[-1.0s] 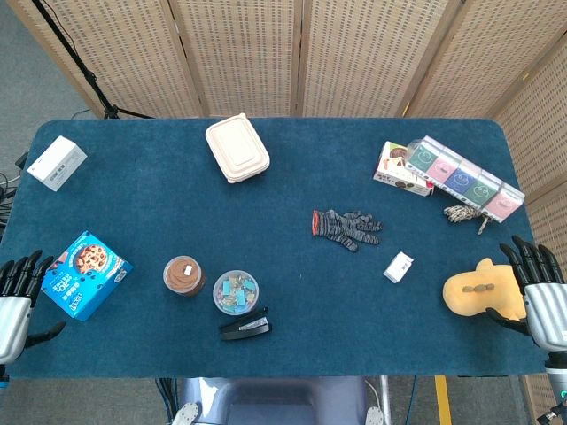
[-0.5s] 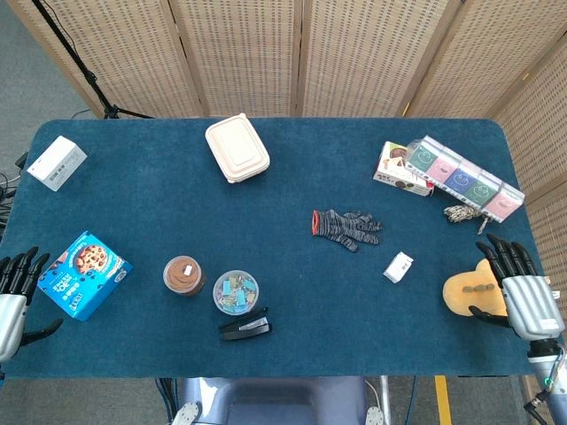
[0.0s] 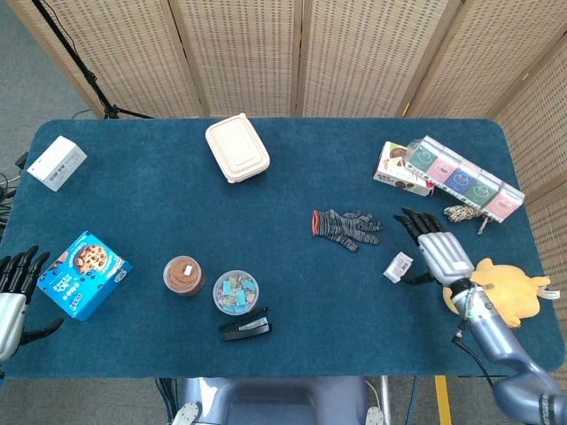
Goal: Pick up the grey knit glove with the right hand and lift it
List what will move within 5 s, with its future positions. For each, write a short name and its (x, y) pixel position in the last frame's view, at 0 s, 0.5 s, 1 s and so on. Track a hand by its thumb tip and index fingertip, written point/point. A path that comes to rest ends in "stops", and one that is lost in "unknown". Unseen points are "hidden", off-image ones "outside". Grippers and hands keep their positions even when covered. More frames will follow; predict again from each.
grey knit glove with red cuff: (346, 228) (346, 228) (346, 228) (346, 228) (343, 232) (340, 238) (323, 247) (293, 259) (277, 268) (273, 274) (274, 276)
left robot hand: (63, 320)/(49, 253) (57, 318)/(40, 250) (51, 314)/(30, 247) (46, 311)/(23, 245) (47, 312)/(24, 245) (65, 311)/(55, 243) (97, 290)/(119, 227) (144, 291)/(185, 244) (172, 300)/(218, 260) (188, 307)/(236, 269) (188, 308)/(235, 270)
right robot hand: (404, 281)/(395, 216) (364, 252)/(358, 196) (346, 250)/(341, 196) (339, 249)/(334, 207) (338, 244)/(339, 222) (338, 243)/(338, 228) (320, 251)/(320, 236) (291, 264)/(289, 247) (274, 271)/(272, 256) (269, 275)/(267, 261) (269, 275)/(269, 262)

